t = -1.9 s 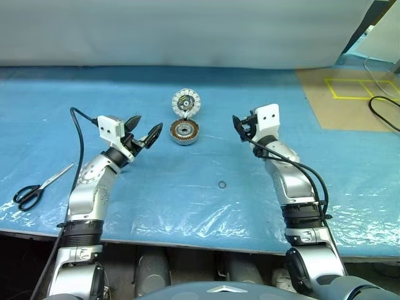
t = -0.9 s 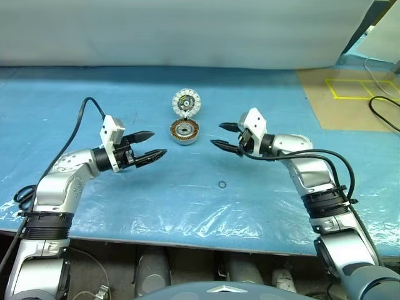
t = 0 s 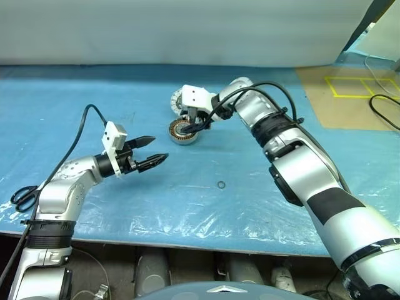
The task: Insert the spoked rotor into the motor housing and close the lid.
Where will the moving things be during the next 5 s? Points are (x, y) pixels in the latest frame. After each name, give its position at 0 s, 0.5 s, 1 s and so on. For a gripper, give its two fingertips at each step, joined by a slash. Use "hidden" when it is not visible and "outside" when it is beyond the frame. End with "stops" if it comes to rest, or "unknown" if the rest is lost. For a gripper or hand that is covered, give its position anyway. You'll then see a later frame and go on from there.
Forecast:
motor housing with copper windings: (183, 131) (182, 131) (182, 131) (182, 131) (182, 133) (182, 136) (189, 151) (198, 172) (195, 173) (192, 174) (191, 179)
round silver motor lid: (184, 103) (183, 102) (183, 102) (183, 102) (182, 103) (177, 107) (182, 121) (189, 141) (189, 142) (187, 143) (186, 144)
left gripper: (156, 137)/(169, 154) (150, 146)/(166, 163) (153, 148)/(169, 163) (156, 148)/(172, 163) (157, 147)/(174, 163) (157, 147)/(173, 162) (155, 148)/(170, 164) (159, 155)/(172, 173) stops
right gripper: (182, 114)/(181, 131) (186, 127)/(185, 144) (179, 129)/(179, 145) (178, 131)/(178, 148) (179, 133)/(179, 149) (181, 136)/(181, 149) (189, 150)/(189, 162) (196, 172)/(198, 185) (193, 173)/(193, 187) (189, 175)/(190, 188) (186, 178)/(186, 196)

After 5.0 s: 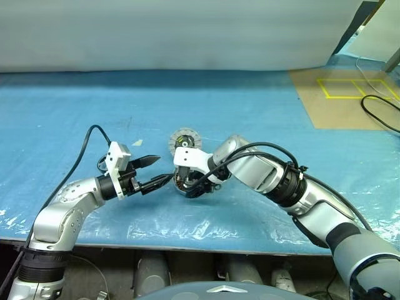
motor housing with copper windings: (191, 179) (196, 182) (201, 186) (203, 186) (201, 185) (199, 185) stops
round silver motor lid: (186, 144) (186, 148) (187, 152) (188, 152) (186, 152) (184, 152) stops
small dark ring washer: (217, 186) (220, 188) (223, 189) (225, 189) (223, 188) (222, 188) (221, 181) (221, 169) (221, 157) (207, 169) (202, 175)
spoked rotor with black rim: (112, 163) (115, 161) (119, 159) (120, 158) (118, 159) (117, 159) stops
left gripper: (161, 157)/(174, 174) (163, 157)/(176, 175) (166, 158)/(179, 176) (171, 161)/(183, 182) (176, 163)/(186, 185) (180, 165)/(189, 189) (180, 165)/(189, 189) (179, 165)/(188, 188) (178, 164)/(187, 187) (172, 168)/(181, 191) (171, 171)/(180, 195)
right gripper: (186, 178)/(186, 196) (188, 149)/(184, 168) (190, 120)/(183, 141) (207, 138)/(201, 156) (216, 156)/(209, 174) (225, 174)/(218, 193) (221, 172)/(216, 189) (220, 162)/(216, 175) (220, 153)/(217, 161) (205, 164)/(204, 173) (200, 171)/(199, 179)

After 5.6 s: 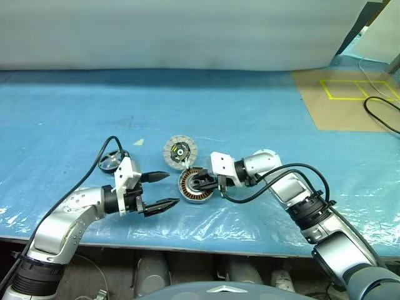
left gripper: (170, 174)/(179, 199) (171, 174)/(181, 199) (172, 173)/(181, 198) (172, 174)/(182, 199) (172, 174)/(182, 199) (173, 175)/(183, 200) (174, 176)/(184, 200) (174, 176)/(184, 200) (174, 176)/(184, 200) (166, 170)/(177, 194) (101, 129)/(117, 150)
right gripper: (193, 178)/(193, 187) (193, 174)/(194, 189) (196, 156)/(193, 170) (193, 172)/(193, 176) (193, 173)/(193, 176) (193, 173)/(194, 176) (189, 182)/(190, 185) (190, 182)/(191, 185) (190, 181)/(191, 184) (189, 164)/(189, 167) (195, 159)/(195, 162)

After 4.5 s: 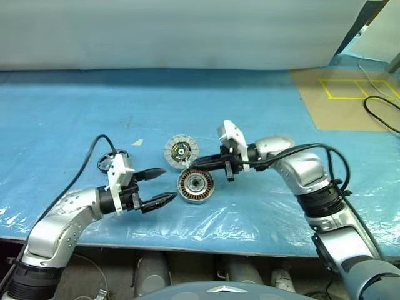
spoked rotor with black rim: (114, 161) (114, 161) (120, 159) (120, 158) (120, 159) (121, 158) (120, 159) (121, 159) (121, 160) (115, 164) (117, 153)
left gripper: (166, 170)/(177, 194) (101, 129)/(117, 150) (108, 132)/(110, 153) (117, 147)/(116, 166) (120, 150)/(119, 169) (121, 146)/(122, 162) (122, 151)/(121, 160) (121, 152)/(120, 162) (124, 152)/(123, 163) (114, 155)/(112, 167) (115, 145)/(114, 157)
right gripper: (189, 164)/(189, 167) (195, 159)/(195, 162) (201, 163)/(201, 166) (206, 167)/(206, 169) (206, 167)/(206, 169) (206, 167)/(206, 169) (206, 167)/(206, 169) (207, 167)/(207, 171) (208, 168)/(208, 171) (208, 168)/(208, 171) (210, 165)/(210, 167)

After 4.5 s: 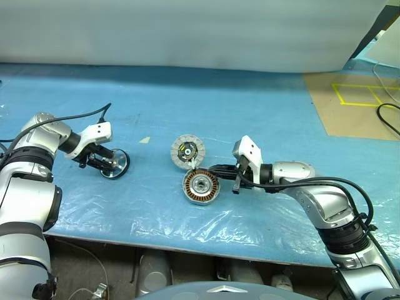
motor housing with copper windings: (201, 186) (201, 186) (201, 186) (199, 186) (200, 186) (201, 186) (201, 186) (200, 186) (201, 186) (196, 185) (193, 184)
round silver motor lid: (188, 152) (188, 152) (188, 152) (186, 152) (187, 152) (188, 152) (187, 152) (185, 152) (186, 152) (180, 153) (175, 155)
spoked rotor with black rim: (115, 164) (117, 153) (118, 142) (114, 124) (147, 153) (181, 183) (187, 184) (190, 184) (194, 182) (190, 182) (190, 182)
left gripper: (114, 155)/(112, 167) (115, 145)/(114, 157) (117, 134)/(117, 146) (112, 118)/(114, 129) (145, 146)/(147, 158) (178, 174)/(179, 187) (184, 175)/(185, 188) (187, 175)/(188, 189) (191, 172)/(191, 186) (187, 172)/(188, 186) (186, 170)/(186, 185)
right gripper: (208, 168)/(208, 171) (210, 165)/(210, 167) (212, 161)/(212, 164) (215, 157)/(215, 160) (222, 163)/(222, 166) (229, 169)/(229, 171) (237, 173)/(237, 176) (237, 177)/(237, 179) (236, 179)/(236, 182) stops

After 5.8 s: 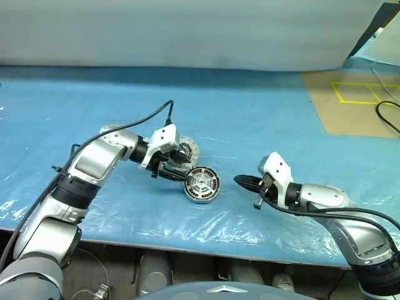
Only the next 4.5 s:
round silver motor lid: (182, 154) (180, 153) (181, 153) (182, 153) (183, 153) (187, 153) (199, 171) (202, 183) stops
left gripper: (191, 162)/(191, 179) (182, 176)/(185, 192) (167, 173)/(174, 186) (164, 160)/(169, 167) (169, 150)/(170, 153) (185, 152)/(186, 155) (211, 157)/(212, 160) (215, 170)/(215, 173) (193, 172)/(194, 175) (178, 175)/(180, 178)
right gripper: (234, 178)/(234, 180) (209, 167)/(209, 169) (198, 172)/(199, 175) (208, 165)/(209, 168) (219, 160)/(219, 162) (223, 161)/(223, 164) (223, 161)/(223, 163) (223, 160)/(223, 162) (217, 159)/(216, 169) (207, 167)/(206, 193)

